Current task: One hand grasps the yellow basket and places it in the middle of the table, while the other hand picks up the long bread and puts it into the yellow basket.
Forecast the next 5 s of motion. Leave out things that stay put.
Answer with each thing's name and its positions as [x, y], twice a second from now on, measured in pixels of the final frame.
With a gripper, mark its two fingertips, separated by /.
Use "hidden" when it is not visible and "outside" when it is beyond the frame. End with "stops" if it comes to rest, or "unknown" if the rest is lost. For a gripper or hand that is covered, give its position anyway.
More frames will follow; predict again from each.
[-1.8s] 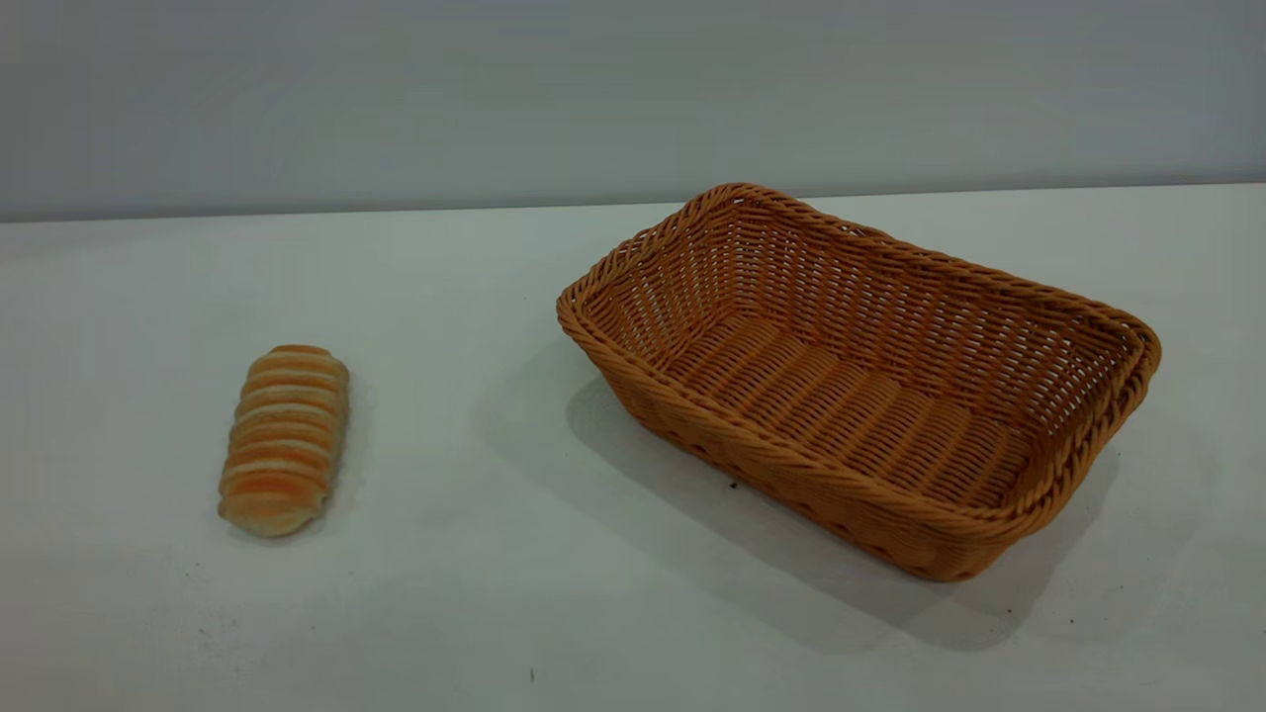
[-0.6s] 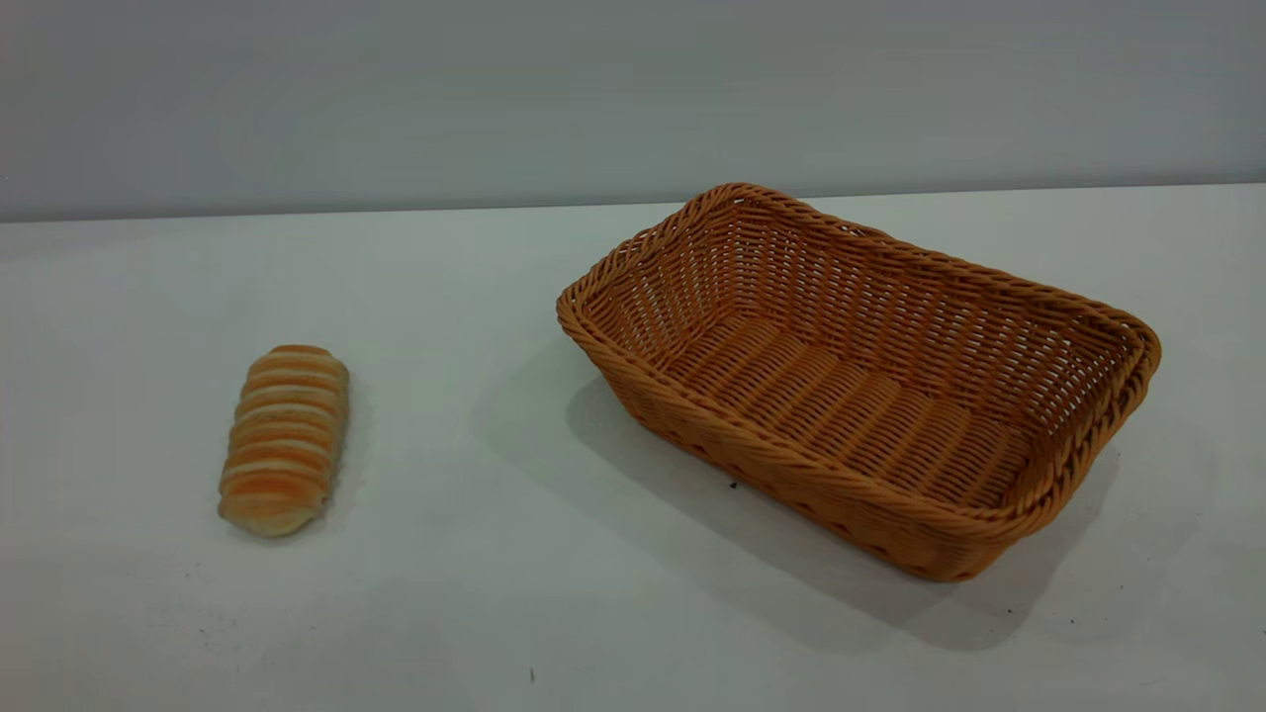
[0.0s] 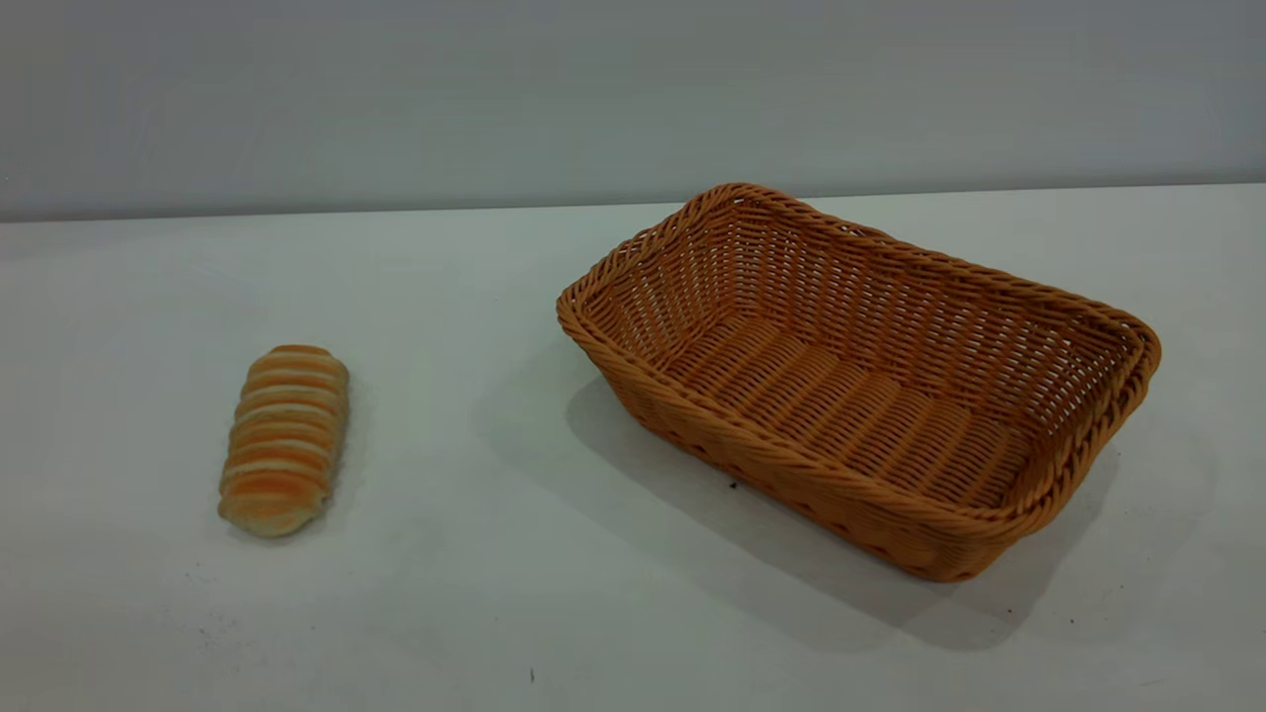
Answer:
yellow-brown wicker basket: [857, 388] [857, 388] [857, 388] [853, 388] [763, 402] [675, 416] [627, 441] [607, 451] stops
long striped bread: [285, 439] [285, 439] [285, 439] [285, 439] [285, 439] [285, 439] [285, 439] [285, 439] [285, 439] [282, 429] [270, 377]
robot's left gripper: outside outside outside outside outside outside outside outside outside [69, 418]/[154, 409] [215, 455]/[277, 460]
robot's right gripper: outside outside [1225, 326]/outside [1085, 401]/[1165, 436] [1036, 447]/[1051, 455] [877, 411]/[890, 415] [823, 378]/[879, 397] [1128, 223]/[1205, 235] outside outside outside

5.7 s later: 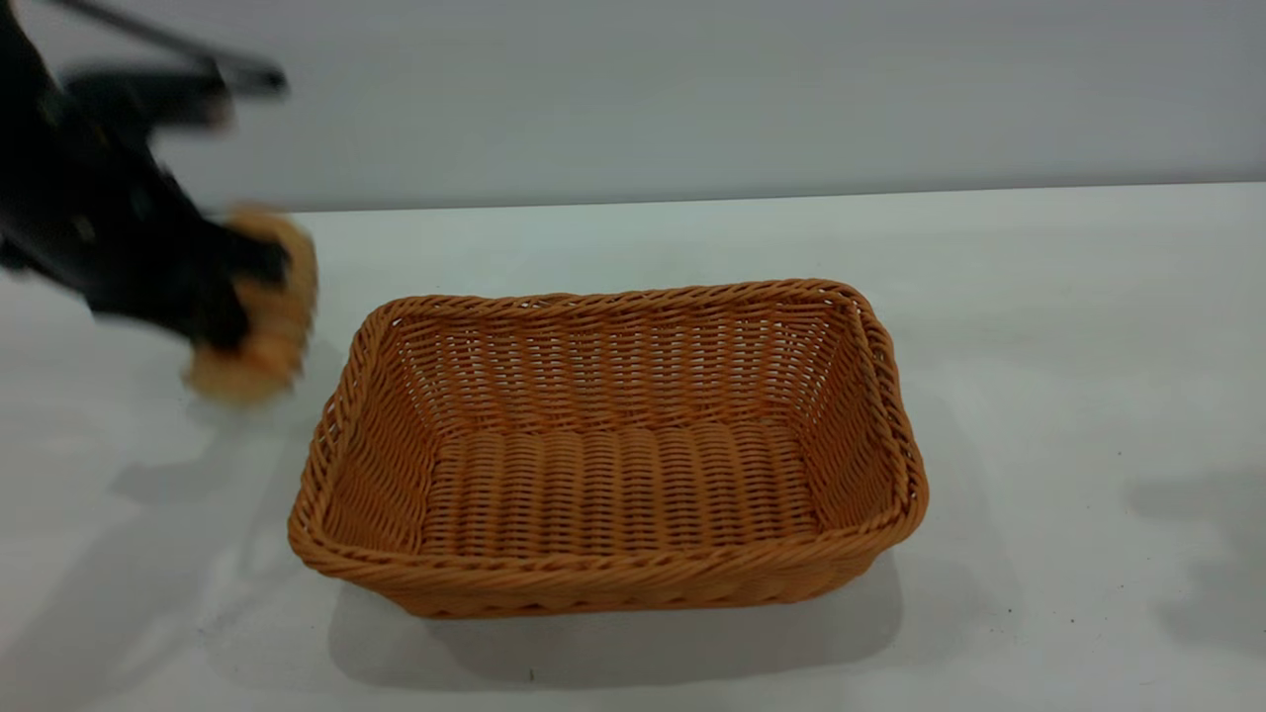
long striped bread: [253, 307] [432, 322] [461, 457] [463, 469] stops
robot's left gripper: [222, 326]/[229, 327] [384, 337]/[392, 342] [258, 236]/[336, 277] outside outside outside outside outside outside outside outside

